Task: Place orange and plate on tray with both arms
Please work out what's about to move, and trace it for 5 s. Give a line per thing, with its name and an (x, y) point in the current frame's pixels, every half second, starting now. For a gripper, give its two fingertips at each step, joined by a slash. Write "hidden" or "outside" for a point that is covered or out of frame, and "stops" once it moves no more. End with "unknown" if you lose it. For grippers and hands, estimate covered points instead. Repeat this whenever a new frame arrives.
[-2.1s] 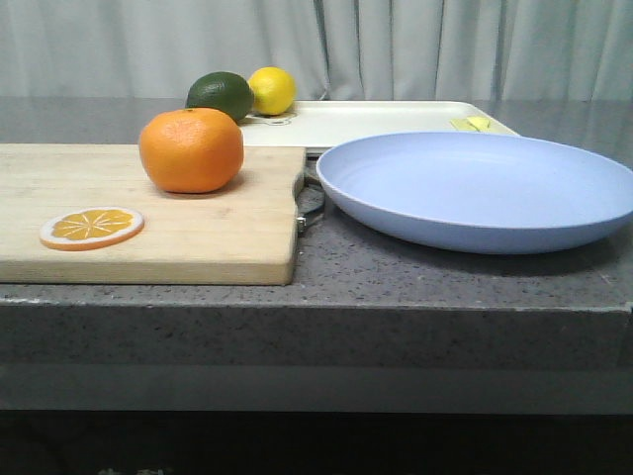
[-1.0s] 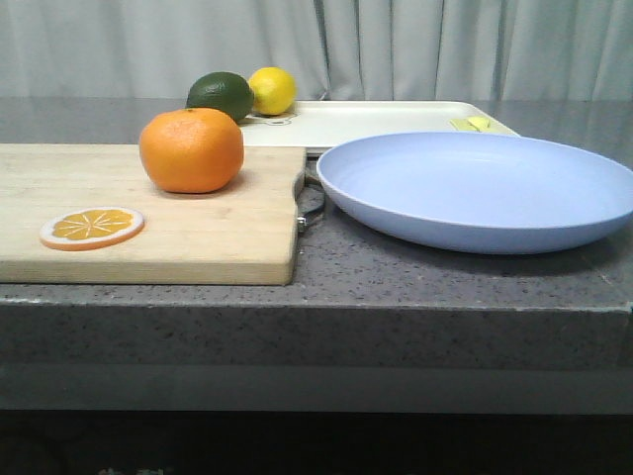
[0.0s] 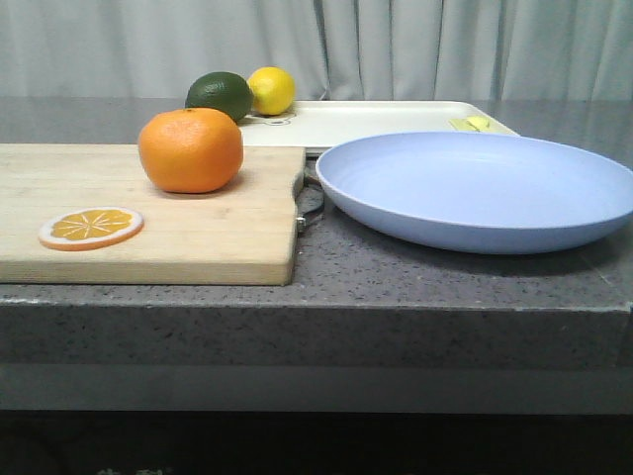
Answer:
whole orange: (191, 149) (191, 149) (191, 149) (191, 149) (191, 149) (191, 149) (191, 149) (194, 144) (219, 138) (314, 146) (409, 154)
robot's left gripper: outside outside outside outside outside outside (179, 91)/(253, 93) (166, 138)/(234, 145) (189, 100)/(244, 102) (381, 75)/(442, 74) (438, 142)/(507, 147)

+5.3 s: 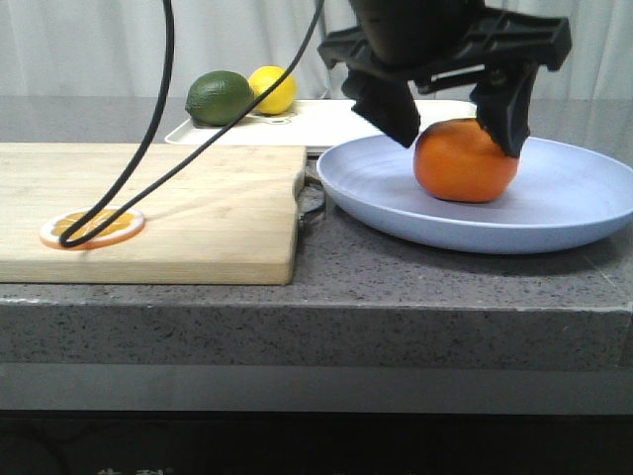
whole orange: (466, 159) (466, 159) (466, 159) (466, 159) (466, 159) (466, 159) (466, 159) (466, 159) (461, 148) (453, 127) (388, 110)
light blue plate: (478, 192) (478, 192) (478, 192) (478, 192) (478, 192) (478, 192) (478, 192) (478, 192) (478, 178) (478, 155) (430, 129)
robot's left gripper: (438, 131)/(515, 137) (455, 61)/(491, 61) (420, 107)/(421, 107) (308, 28)/(308, 28) outside outside outside outside stops
robot's right gripper: outside outside outside outside outside outside outside outside (611, 164)/outside (615, 121)/(621, 123) (556, 18)/(561, 20)

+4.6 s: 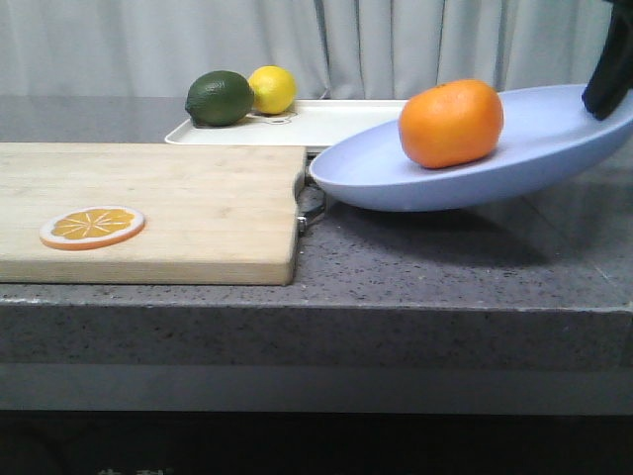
whole orange: (451, 124) (375, 107) (299, 91) (290, 101) stops
light blue plate: (478, 150) (420, 125) (362, 99) (350, 113) stops
robot's right gripper: (614, 96)/(620, 98) (538, 24)/(543, 26) (458, 75)/(462, 76) (441, 97)/(449, 101) (484, 14)/(506, 22) outside outside outside outside outside outside

